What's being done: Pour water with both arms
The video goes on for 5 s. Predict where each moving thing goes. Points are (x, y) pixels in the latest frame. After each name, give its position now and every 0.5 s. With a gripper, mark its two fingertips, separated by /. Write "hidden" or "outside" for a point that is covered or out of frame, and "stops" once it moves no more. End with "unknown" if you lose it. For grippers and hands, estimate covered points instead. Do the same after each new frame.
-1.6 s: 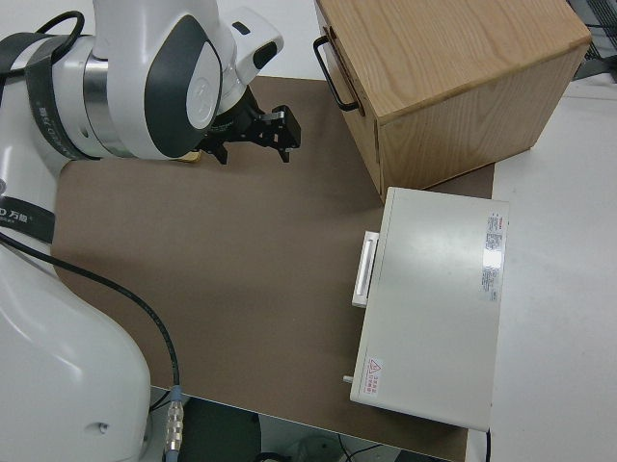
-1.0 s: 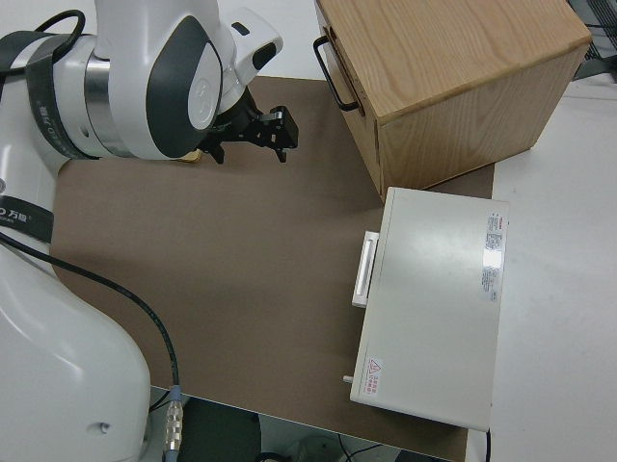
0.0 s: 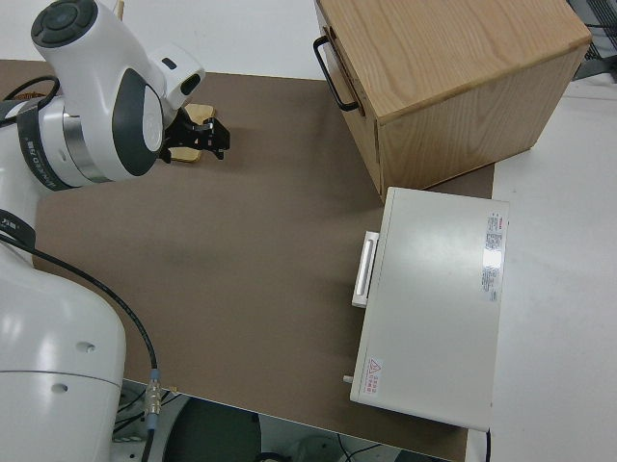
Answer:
pink mug: hidden hidden hidden (172, 92) (172, 92) (172, 92) (172, 92) (174, 91) (183, 89) (192, 86) (204, 90)
robot's right gripper: (219, 155)/(171, 158) (206, 153)/(164, 156) (198, 141)/(158, 149) (188, 119)/(150, 131) (186, 101)/(150, 113) (189, 92)/(158, 103) (180, 92)/(177, 94) (185, 90)/(183, 91) (186, 87)/(185, 88) (196, 80)/(194, 81) (213, 69)/(211, 70)

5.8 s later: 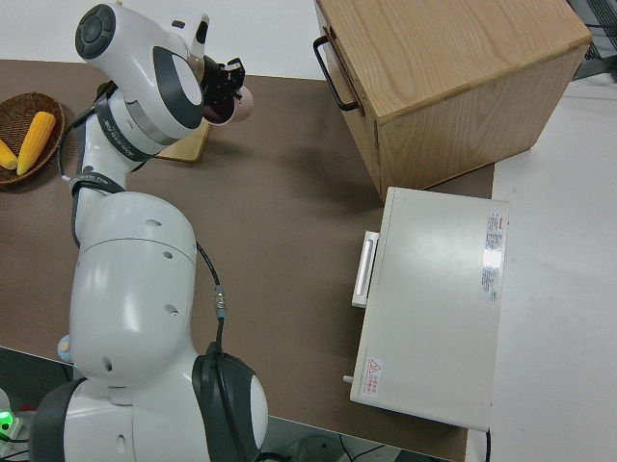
pink mug: (228, 105) (183, 154) (138, 203) (107, 206) (76, 209) (74, 212) stops
robot's left gripper: outside outside outside outside outside outside outside outside outside (9, 192)/outside (22, 214)/(3, 209)
robot's right gripper: (239, 92)/(237, 93) (225, 158)/(223, 158) (157, 199)/(155, 199) (108, 221)/(106, 220) (79, 219)/(77, 218) (83, 225)/(78, 220) (90, 228)/(65, 208) (84, 203)/(53, 179) (139, 171)/(102, 154) (238, 140)/(193, 134) (298, 136)/(247, 134)

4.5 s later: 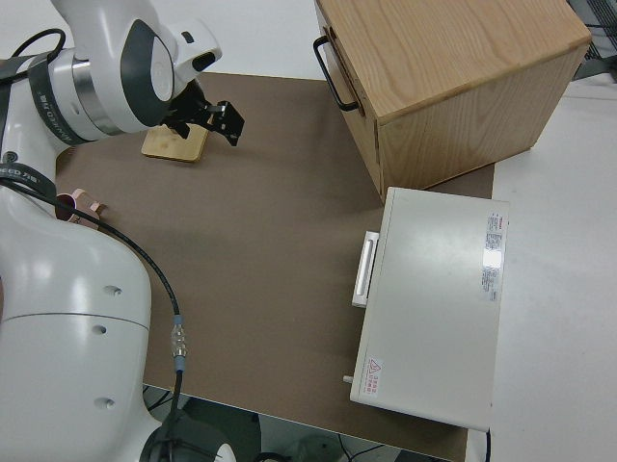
robot's left gripper: (9, 191)/outside (21, 212)/(2, 207) (23, 232)/(4, 226) (32, 232)/(13, 226) (38, 230)/(19, 224) (32, 235)/(12, 229) (32, 236)/(12, 230) (28, 236)/(8, 230) stops
robot's right gripper: (231, 141)/(186, 135) (296, 136)/(245, 134) (305, 136)/(253, 133) (300, 135)/(247, 133) (285, 135)/(232, 132) stops

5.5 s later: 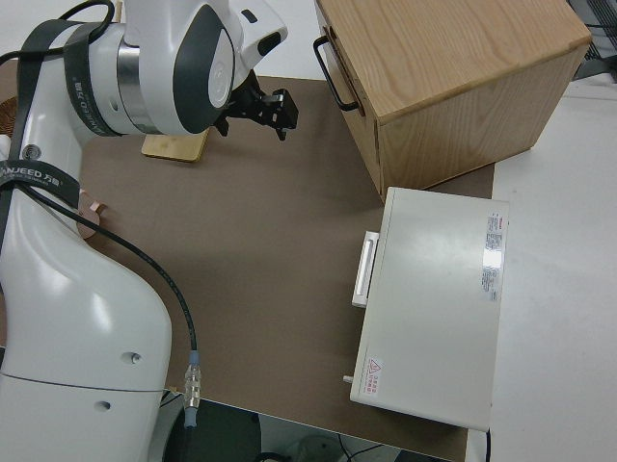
robot's left gripper: (25, 229)/(4, 223) (34, 229)/(14, 224) (43, 227)/(23, 222) (20, 212)/outside outside outside outside outside outside outside outside

